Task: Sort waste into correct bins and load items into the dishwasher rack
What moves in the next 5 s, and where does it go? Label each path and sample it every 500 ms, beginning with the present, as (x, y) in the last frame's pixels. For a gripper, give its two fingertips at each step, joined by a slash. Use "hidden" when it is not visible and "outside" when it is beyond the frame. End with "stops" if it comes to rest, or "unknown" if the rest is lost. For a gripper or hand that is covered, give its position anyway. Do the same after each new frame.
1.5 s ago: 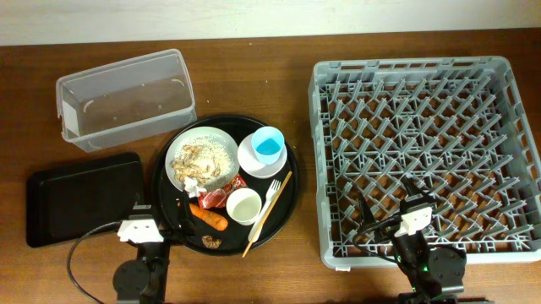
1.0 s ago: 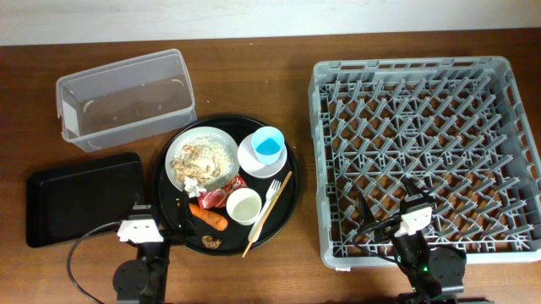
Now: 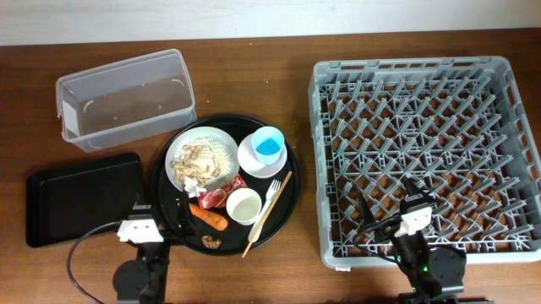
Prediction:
crumpled white napkin: (194, 187) (194, 187) (194, 187) (192, 181) (186, 167) hidden (170, 118) hidden hidden (170, 118) (170, 118)
red wrapper: (221, 193) (221, 193) (221, 193) (221, 193) (221, 193) (221, 193) (221, 193) (220, 191) (197, 153) (169, 101) (169, 101)
robot's left gripper: (140, 195)/(184, 192) (140, 195)/(184, 192) (134, 200)/(180, 196) (145, 176)/(190, 172) (192, 189)/(200, 187) (154, 108)/(155, 108) (158, 121)/(183, 114) (197, 205)/(211, 202) (161, 115)/(161, 115) (143, 100)/(168, 95) (255, 146)/(272, 149)
robot's right gripper: (360, 192)/(403, 179) (360, 192)/(403, 179) (366, 192)/(409, 182) (367, 179)/(410, 174) (363, 179)/(405, 176) (363, 179)/(405, 176) (363, 179)/(405, 176) (363, 182)/(405, 179) stops

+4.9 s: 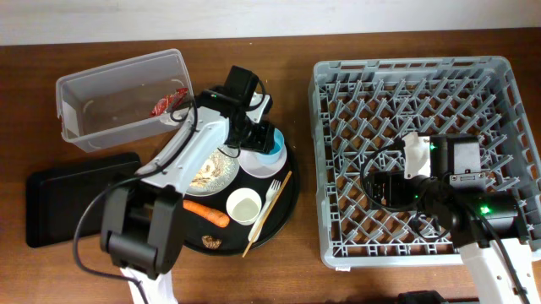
blue cup: (268, 144) (290, 145) (312, 146) (331, 143) (505, 192) (489, 206) (489, 206) (489, 206) hidden hidden hidden
white cup: (244, 206) (244, 206) (244, 206) (244, 206) (244, 206) (244, 206) (246, 207) (262, 194) (298, 161) (314, 146) (408, 169)
white plastic fork: (265, 209) (265, 209) (265, 209) (265, 209) (265, 209) (265, 209) (278, 205) (287, 201) (287, 196) stops
wooden chopstick: (267, 215) (267, 215) (267, 215) (267, 215) (267, 215) (267, 215) (285, 230) (299, 242) (307, 250) (313, 254) (313, 254)
robot's left gripper: (253, 141)/(274, 144) (251, 119)/(251, 119) (317, 145)/(317, 145) (280, 145)/(291, 145) (188, 136)/(204, 136) (188, 136)/(204, 137) (222, 193)/(242, 196) (234, 153)/(234, 153) (308, 137)/(308, 137) (304, 141)/(310, 142) (229, 153)/(248, 154)
robot's right gripper: (363, 183)/(405, 180) (382, 162)/(425, 164) (329, 173)/(334, 150) (336, 162)/(349, 154) (494, 192)/(514, 211) (471, 177)/(501, 211) (364, 168)/(402, 166) (365, 166)/(403, 162) (335, 165)/(346, 129) (323, 164)/(326, 142) (466, 172)/(491, 182)

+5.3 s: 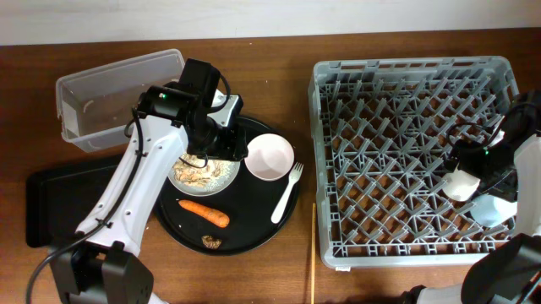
pink bowl: (269, 157) (267, 158) (266, 159) (315, 162) (383, 121) hidden hidden hidden hidden (444, 111) (444, 111)
robot's left gripper: (228, 153)/(247, 154) (232, 149)/(252, 150) (249, 162)/(249, 162) (299, 158)/(299, 158) (256, 135)/(265, 137) (166, 116)/(176, 115) (165, 116)/(178, 114) (240, 154)/(261, 158) (273, 182)/(292, 188) (277, 189)/(294, 196) (280, 192)/(280, 192)
robot's right gripper: (448, 170)/(491, 191) (393, 152)/(434, 158) (393, 152)/(434, 158) (338, 155)/(356, 154) (386, 140)/(386, 140) (508, 93)/(508, 93) (402, 115)/(444, 110) (427, 148)/(476, 165) (443, 150)/(489, 173) stops

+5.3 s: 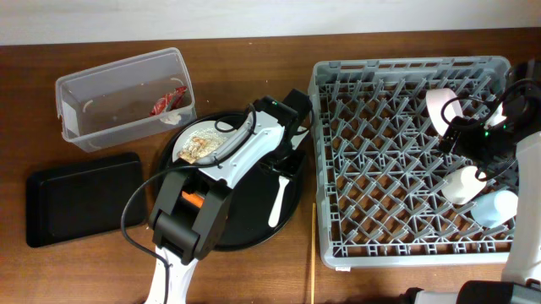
white plastic fork: (280, 195) (273, 198) (278, 198) (281, 198) (281, 198) (278, 197) (277, 186) (309, 168) (338, 170) (335, 167) (335, 167)
robot's left gripper: (277, 172)/(295, 179) (280, 178)/(287, 181) (280, 153)/(290, 157) (277, 181)/(294, 186) (261, 176)/(290, 185) (274, 191)/(283, 194) (274, 193)/(277, 194) (333, 144)/(335, 144) (327, 167)/(343, 167) (224, 184)/(248, 185) (171, 170)/(195, 164)
robot's right gripper: (443, 150)/(489, 173) (443, 150)/(489, 173) (443, 150)/(489, 173) (443, 150)/(489, 173) (442, 150)/(489, 173) (442, 150)/(489, 173) (442, 151)/(489, 173) (442, 152)/(489, 174) (442, 153)/(488, 175) (437, 156)/(483, 178) (313, 233)/(359, 239)

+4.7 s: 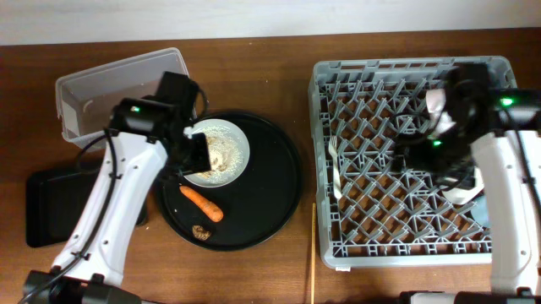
wooden chopstick: (313, 254) (313, 254) (313, 254) (313, 254) (306, 254) (303, 241) (316, 209) (328, 177) (329, 174) (326, 180) (326, 180)
robot's left gripper: (183, 173)/(207, 168) (171, 170)/(195, 164) (171, 170)/(195, 164) (171, 170)/(195, 164) (171, 170)/(195, 164) (171, 170)/(195, 164) (171, 170)/(195, 164) (171, 170)/(195, 164) (170, 170)/(195, 163) (239, 145)/(265, 145) (251, 152)/(251, 152)
robot's right gripper: (394, 168)/(442, 181) (289, 270)/(335, 280) (285, 279)/(329, 278) (283, 272)/(324, 269) (280, 267)/(309, 268) (282, 261)/(288, 262) (295, 249)/(296, 249) (346, 165)/(347, 165) (345, 160)/(365, 160) (418, 159)/(444, 166) (418, 158)/(444, 166)

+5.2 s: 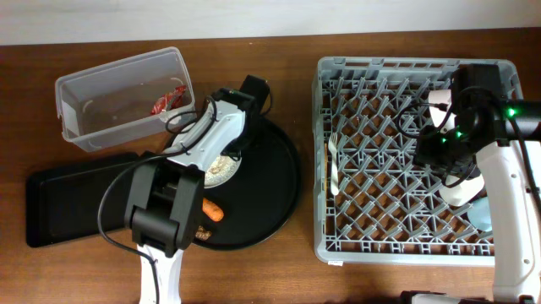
grey plate: (205, 154) (179, 157) (107, 189) (110, 176) (112, 167) (110, 165) (258, 95) (295, 105) (333, 116) stops
rice and food scraps: (203, 155) (176, 158) (107, 191) (111, 195) (115, 198) stops
carrot: (201, 203) (201, 203) (201, 203) (201, 203) (201, 203) (201, 203) (201, 203) (201, 203) (201, 203) (178, 199) (138, 191)
robot's left gripper: (244, 155)/(244, 155) (224, 155)/(224, 155) (146, 166)/(146, 166) (141, 153)/(141, 153) (102, 144)/(102, 144) (100, 147)/(100, 147) (265, 103)/(265, 103) (371, 102)/(371, 102) (270, 135)/(299, 119) (186, 213)/(217, 194) (197, 200)/(203, 196)
robot's right gripper: (417, 159)/(444, 166) (417, 159)/(444, 166) (418, 161)/(445, 168) (418, 161)/(445, 168) (418, 161)/(445, 168) (418, 161)/(445, 168) (459, 184)/(487, 198) (449, 188)/(477, 201) stops

